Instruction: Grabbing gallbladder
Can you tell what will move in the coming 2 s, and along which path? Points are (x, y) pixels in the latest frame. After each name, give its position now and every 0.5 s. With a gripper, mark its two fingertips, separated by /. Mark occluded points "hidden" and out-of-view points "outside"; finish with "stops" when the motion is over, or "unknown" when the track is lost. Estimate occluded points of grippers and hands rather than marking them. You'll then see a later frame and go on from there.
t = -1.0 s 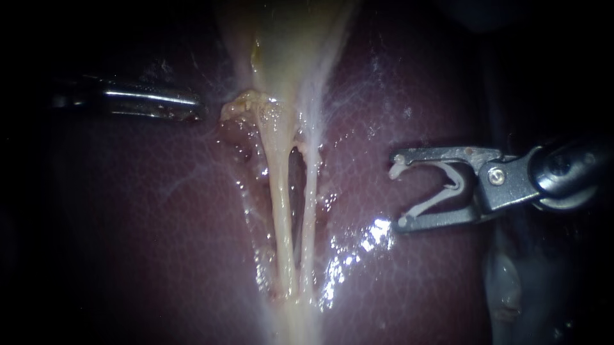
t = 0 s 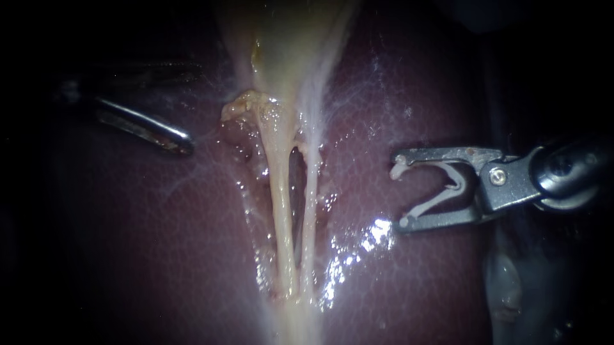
left gripper: (202, 71)/(191, 149) (247, 79)/(247, 152) (268, 84)/(271, 128) (265, 102)/(264, 118) (223, 73)/(220, 83)

